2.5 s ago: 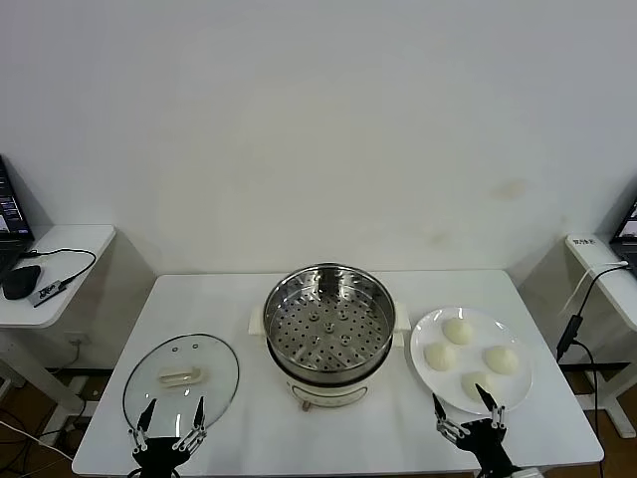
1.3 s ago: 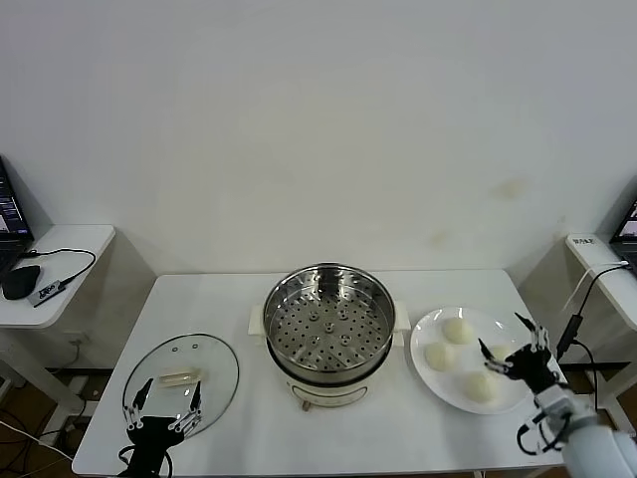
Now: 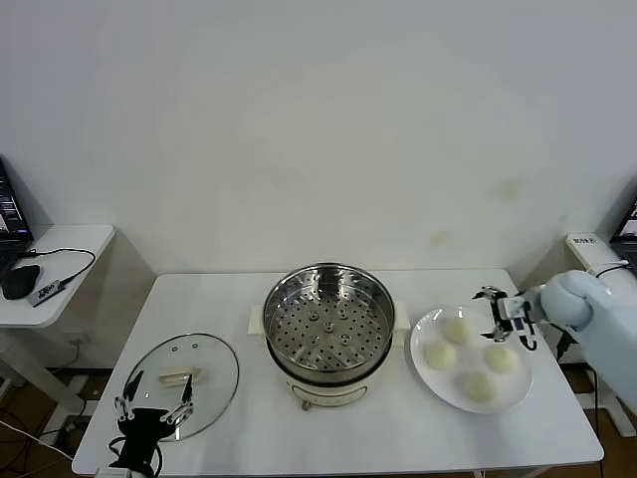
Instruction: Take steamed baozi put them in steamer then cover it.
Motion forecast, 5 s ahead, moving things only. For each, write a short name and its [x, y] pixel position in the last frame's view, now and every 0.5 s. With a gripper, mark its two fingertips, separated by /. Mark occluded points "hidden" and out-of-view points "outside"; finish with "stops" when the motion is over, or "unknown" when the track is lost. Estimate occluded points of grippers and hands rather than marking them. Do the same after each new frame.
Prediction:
white baozi: [458, 331] [458, 331] [457, 329] [461, 323] [467, 314] [426, 279] [355, 262] [320, 284] [318, 293] stops
robot's left gripper: [146, 369]/[193, 373] [141, 366]/[188, 370] [140, 366]/[187, 370] [140, 365]/[187, 369] [143, 360]/[191, 366] [146, 354]/[194, 360] [138, 355]/[186, 360] [130, 359]/[179, 363] [133, 359]/[181, 363] [134, 358]/[183, 363] [132, 354]/[182, 358]
robot's right gripper: [471, 301]/[478, 335] [454, 310]/[462, 342] [455, 316]/[463, 344] [457, 319]/[464, 341] [464, 302]/[471, 325] [428, 253]/[435, 279] [348, 244]/[360, 269] [308, 280]/[328, 299] [309, 287]/[331, 301] [310, 285]/[341, 302] [338, 257]/[364, 287]

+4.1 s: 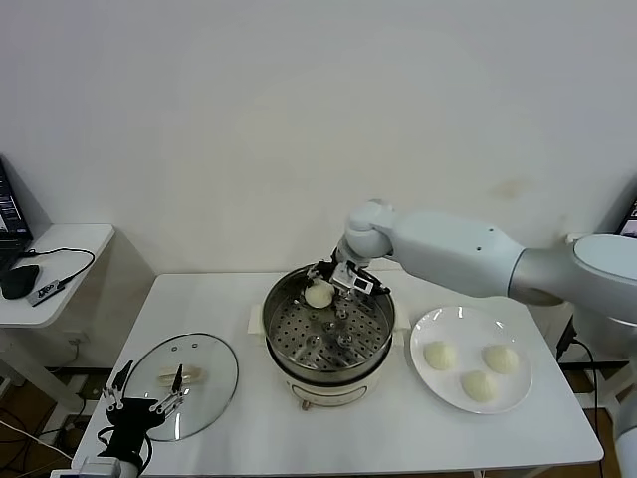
white baozi: [440, 356] [440, 356] [440, 356] [440, 356] [440, 356] [440, 356] [440, 354] [441, 350] [412, 326] [375, 297] [333, 292]
robot's left gripper: [134, 358]/[182, 362] [134, 358]/[182, 362] [130, 352]/[179, 356] [134, 349]/[182, 354] [132, 352]/[180, 356] [128, 355]/[176, 360] [128, 355]/[176, 360] [129, 353]/[177, 359] [133, 347]/[181, 354] [133, 340]/[182, 346] [123, 340]/[173, 345]
robot's right gripper: [310, 289]/[332, 302] [311, 280]/[342, 299] [354, 254]/[377, 287] [433, 281]/[444, 319] [461, 325]/[471, 363] [450, 334]/[459, 369] [438, 338]/[445, 370] [439, 342]/[444, 367] [450, 308]/[455, 334] [402, 259]/[406, 288] [331, 282]/[334, 310]

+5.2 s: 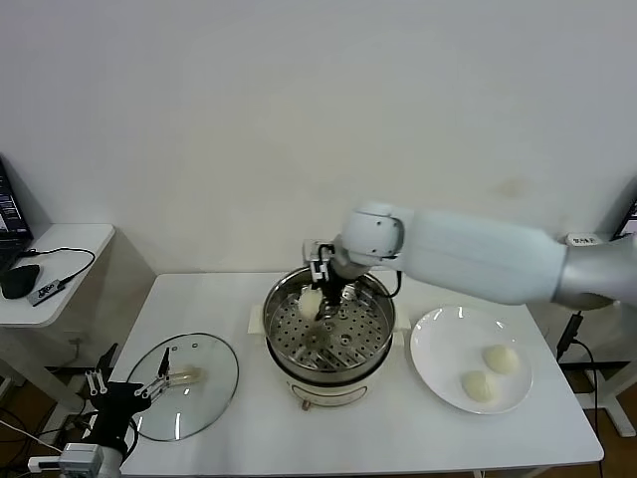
white baozi: [313, 304] [298, 315] [290, 322] stops
white baozi: [479, 385] [479, 385] [479, 385] [479, 385] [479, 385] [479, 385] [479, 385] [479, 385] [479, 371] [443, 320] [394, 280]
robot's left gripper: [119, 340]/[170, 345] [120, 340]/[171, 345] [122, 341]/[173, 346] [126, 338]/[176, 344] [134, 344]/[183, 350] [136, 350]/[185, 356] [132, 352]/[180, 358] [131, 351]/[180, 357] [134, 347]/[182, 352] [137, 343]/[185, 349] [131, 345]/[180, 351]
robot's right gripper: [315, 293]/[317, 322] [294, 309]/[295, 336] [297, 296]/[299, 332] [366, 276]/[375, 314] [450, 312]/[462, 350] [483, 348]/[497, 386] [481, 363]/[494, 401] [476, 371]/[485, 402] [478, 366]/[484, 390] [461, 307]/[466, 331] [388, 265]/[397, 290]

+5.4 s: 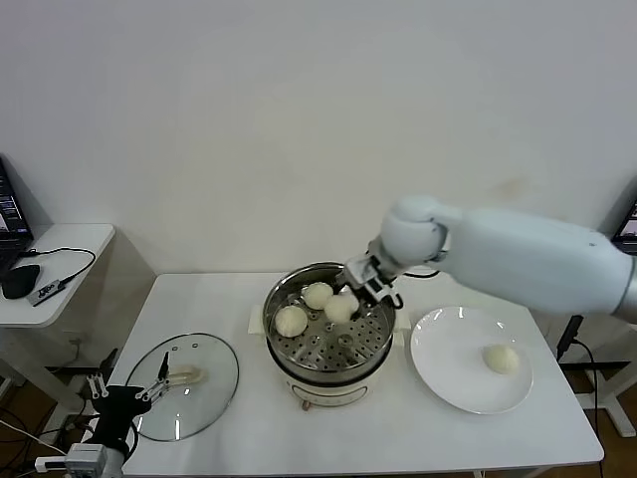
white baozi: [340, 308] [334, 325] [327, 343] [324, 350] stops
white baozi: [501, 360] [501, 360] [501, 360] [501, 360] [501, 360] [501, 360] [501, 360] [501, 360] [501, 360] [500, 346] [482, 313]
robot's left gripper: [122, 346]/[171, 350] [112, 343]/[162, 346] [113, 343]/[163, 345] [113, 339]/[164, 343] [116, 331]/[166, 336] [128, 330]/[177, 338] [123, 339]/[172, 346] [124, 340]/[172, 347] [126, 342]/[174, 348] [125, 338]/[173, 345] [126, 336]/[175, 343]
robot's right gripper: [337, 297]/[352, 320] [312, 329]/[333, 347] [312, 341]/[339, 358] [313, 317]/[347, 341] [374, 279]/[395, 314] [458, 297]/[468, 335] [495, 323]/[503, 359] [503, 341]/[510, 375] [503, 346]/[509, 377] [504, 345]/[508, 368] [486, 306]/[490, 331]

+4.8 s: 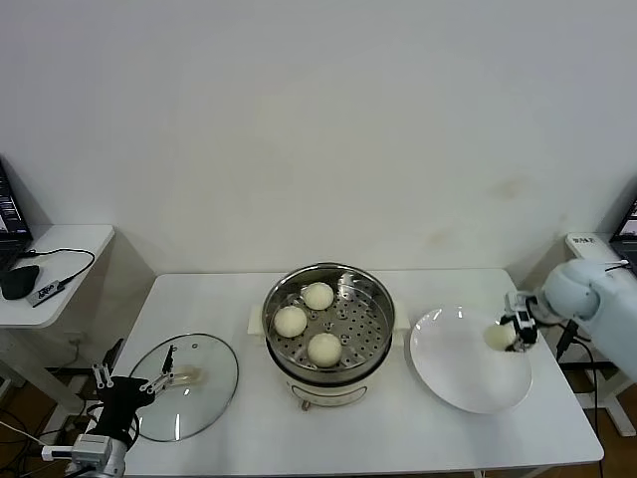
white baozi: [500, 337] [443, 289] [381, 279] [354, 299] [351, 312] [352, 317] stops
robot's left gripper: [125, 336]/[174, 343] [126, 334]/[175, 341] [121, 334]/[171, 340] [116, 332]/[166, 338] [115, 332]/[165, 338] [117, 332]/[167, 338] [118, 332]/[168, 337] [117, 339]/[167, 343] [116, 335]/[163, 348] [146, 355]/[164, 381] [163, 359]/[174, 386]
robot's right gripper: [501, 328]/[505, 352] [449, 272]/[453, 299] [378, 268]/[383, 295] [357, 287]/[360, 314] [356, 301]/[359, 328] [356, 293]/[359, 329] [352, 262]/[347, 301] [367, 232]/[340, 266] [470, 279]/[430, 291] [549, 329]/[503, 329] [565, 353]/[517, 350]

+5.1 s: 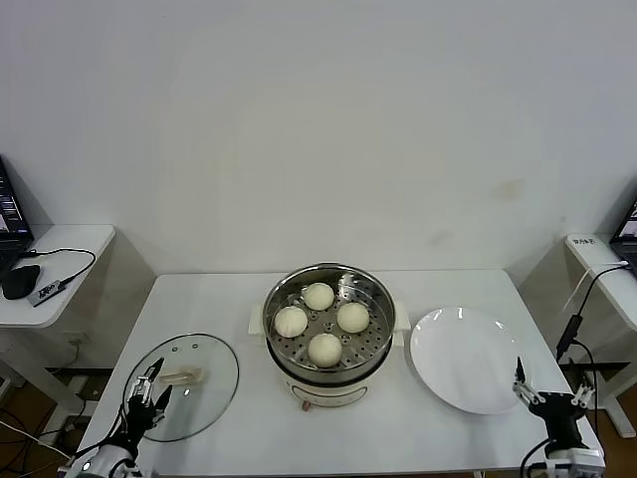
glass lid with cream handle: [181, 387] [181, 387] [181, 387] [181, 386] [181, 384] [169, 361] [173, 337] [239, 316] [297, 305] [311, 310] [325, 315]
robot's left gripper: [165, 357]/[175, 384] [169, 342]/[178, 368] [168, 334]/[178, 359] [175, 344]/[180, 356] [178, 347]/[179, 350] [155, 330]/[156, 332] [156, 293]/[158, 296] [228, 273]/[230, 276] [289, 262]/[289, 265] [315, 265]/[315, 268] [324, 272]/[324, 275]
robot's right gripper: [567, 356]/[519, 353] [569, 368]/[520, 365] [561, 372]/[513, 370] [555, 373]/[508, 372] [553, 373]/[506, 372] [540, 371]/[494, 373] [521, 367]/[477, 372] [500, 363]/[459, 372] [489, 371]/[449, 381] [484, 374]/[445, 385] [482, 376]/[443, 387]

